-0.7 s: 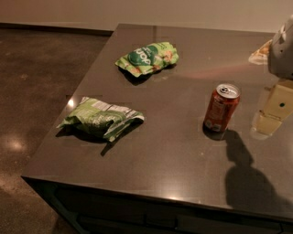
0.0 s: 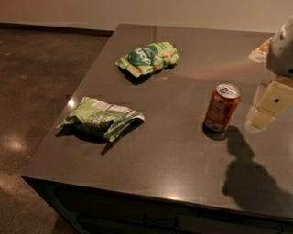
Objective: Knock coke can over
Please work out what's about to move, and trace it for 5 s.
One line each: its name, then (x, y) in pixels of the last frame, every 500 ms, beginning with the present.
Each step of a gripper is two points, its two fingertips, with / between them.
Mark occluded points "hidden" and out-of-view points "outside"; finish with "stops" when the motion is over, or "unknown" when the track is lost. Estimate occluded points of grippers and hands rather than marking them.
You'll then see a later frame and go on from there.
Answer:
red coke can: (222, 108) (222, 108) (222, 108) (222, 108) (222, 108) (220, 105) (216, 98) (210, 95) (204, 92) (199, 89) (196, 87)
robot gripper: (250, 129)/(250, 57) (240, 124)/(243, 61) (230, 119)/(236, 64) (222, 124)/(226, 72) (218, 122)/(222, 77) (211, 111)/(212, 85) (207, 101)/(207, 80) (200, 99)/(200, 78) (193, 96)/(193, 77) (188, 94)/(188, 76) (185, 94)/(186, 75)

